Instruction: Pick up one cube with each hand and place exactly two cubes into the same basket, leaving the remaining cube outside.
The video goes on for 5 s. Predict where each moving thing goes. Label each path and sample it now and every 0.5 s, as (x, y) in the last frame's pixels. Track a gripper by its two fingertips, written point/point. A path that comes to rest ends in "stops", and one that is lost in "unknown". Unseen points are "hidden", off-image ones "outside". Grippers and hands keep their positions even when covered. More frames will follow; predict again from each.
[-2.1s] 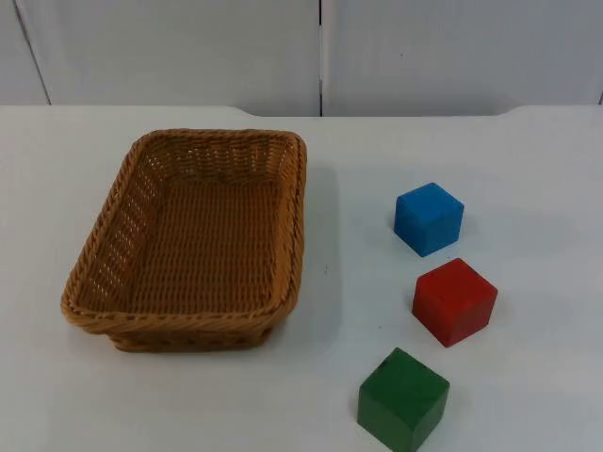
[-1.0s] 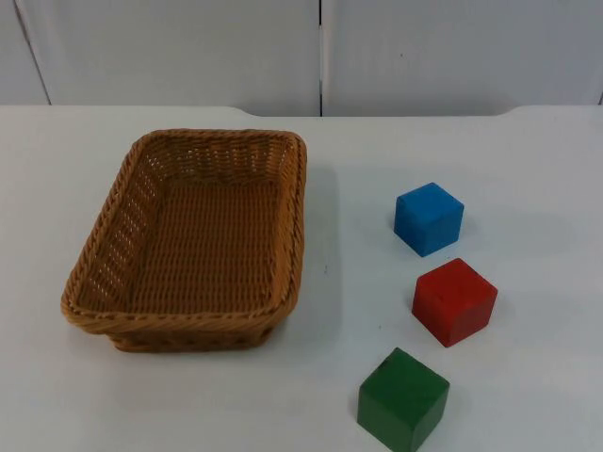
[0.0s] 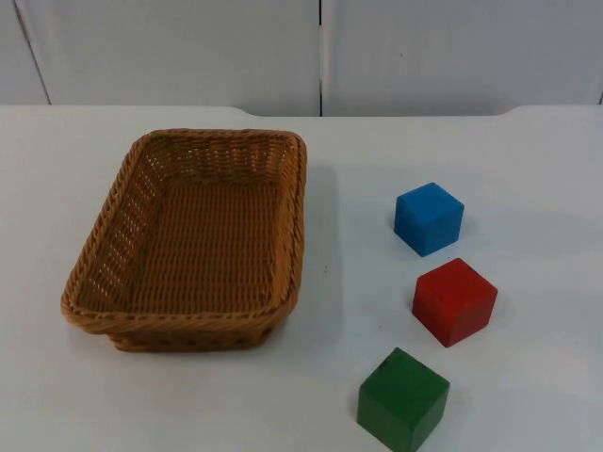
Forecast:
robot's left gripper: outside outside outside outside (20, 74)/(104, 98) (158, 207)/(235, 283) (258, 298)/(341, 388) (293, 329)/(378, 410) (322, 355)/(406, 429) (346, 364)/(432, 429) (365, 381)/(447, 443)
robot's right gripper: outside outside outside outside outside (568, 195)/outside (526, 209)/(601, 172) (496, 251)/(572, 220) (472, 256)/(547, 226) (461, 277)/(534, 248) (443, 293)/(512, 264)

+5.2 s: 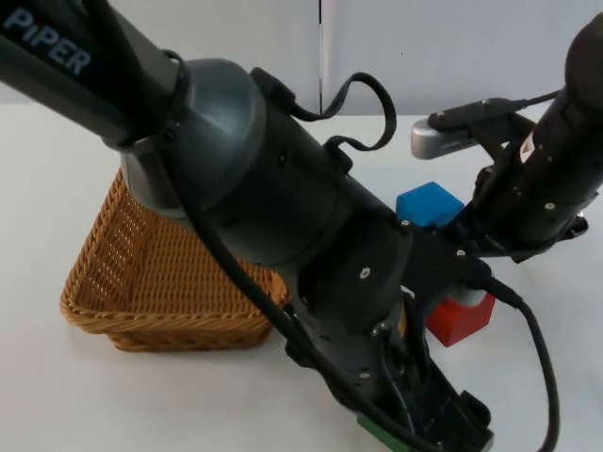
green cube: (403, 400) (403, 400) (403, 400) (385, 377) (367, 354) (349, 331) (342, 322) (323, 322) (260, 288) (206, 266) (171, 251)
red cube: (455, 301) (455, 301) (455, 301) (473, 252) (492, 203) (510, 153) (510, 152) (503, 128) (451, 123) (367, 118) (281, 121)
robot's left gripper: (362, 394)/outside (366, 390)/outside (391, 386)/(448, 430) (394, 392)/(439, 427) (368, 350)/(417, 388) (345, 298)/(396, 338) (341, 291)/(389, 334) (336, 290)/(381, 333) (259, 264)/(302, 297) (181, 214)/(224, 236) (165, 228)/(207, 248)
robot's right gripper: (434, 291)/(502, 263) (425, 314)/(492, 284) (428, 310)/(486, 284) (440, 307)/(476, 290) (464, 213)/(503, 197) (481, 158)/(524, 143) (481, 158)/(524, 143) (475, 140)/(517, 126) (424, 130)/(464, 118) (346, 111)/(382, 101) (251, 124)/(287, 113)

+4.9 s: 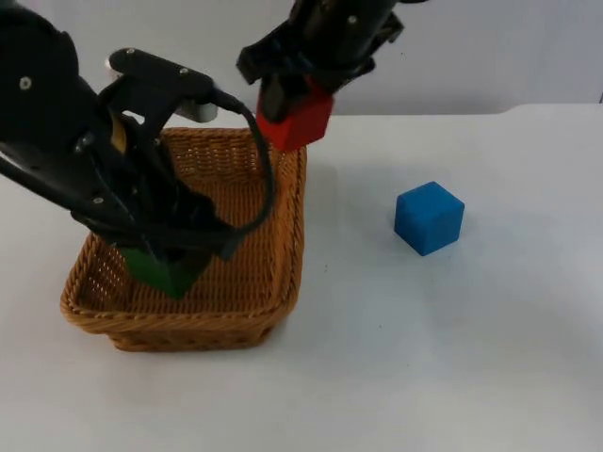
green cube: (168, 254) (181, 259) (187, 280) stops
red cube: (295, 112) (254, 144) (248, 164) (238, 190) (232, 203) stops
robot's left gripper: (159, 236)/(201, 256) (176, 239)/(216, 260) (181, 274)/(218, 296) (184, 271)/(221, 293) (170, 247)/(225, 280) (131, 58)/(205, 85) outside outside outside outside outside
robot's right gripper: (269, 113)/(304, 103) (227, 136)/(262, 125) (226, 159)/(260, 148) (219, 184)/(252, 172) (209, 150)/(254, 136) outside outside outside outside (298, 32)/(359, 15) (398, 82)/(459, 57)

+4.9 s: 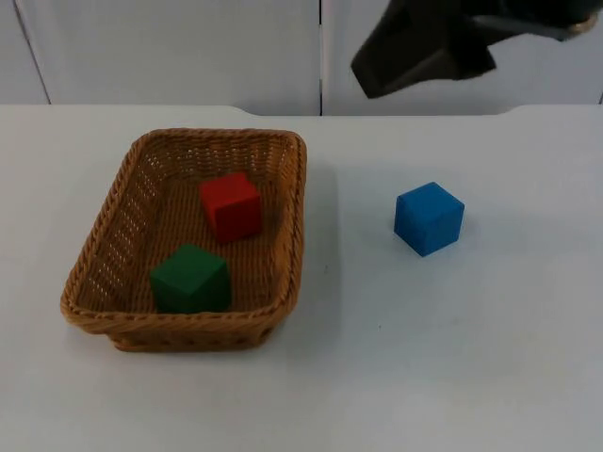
robot's right gripper: (380, 77)/(441, 53) (504, 26)/(566, 0) outside outside outside outside outside outside outside outside outside

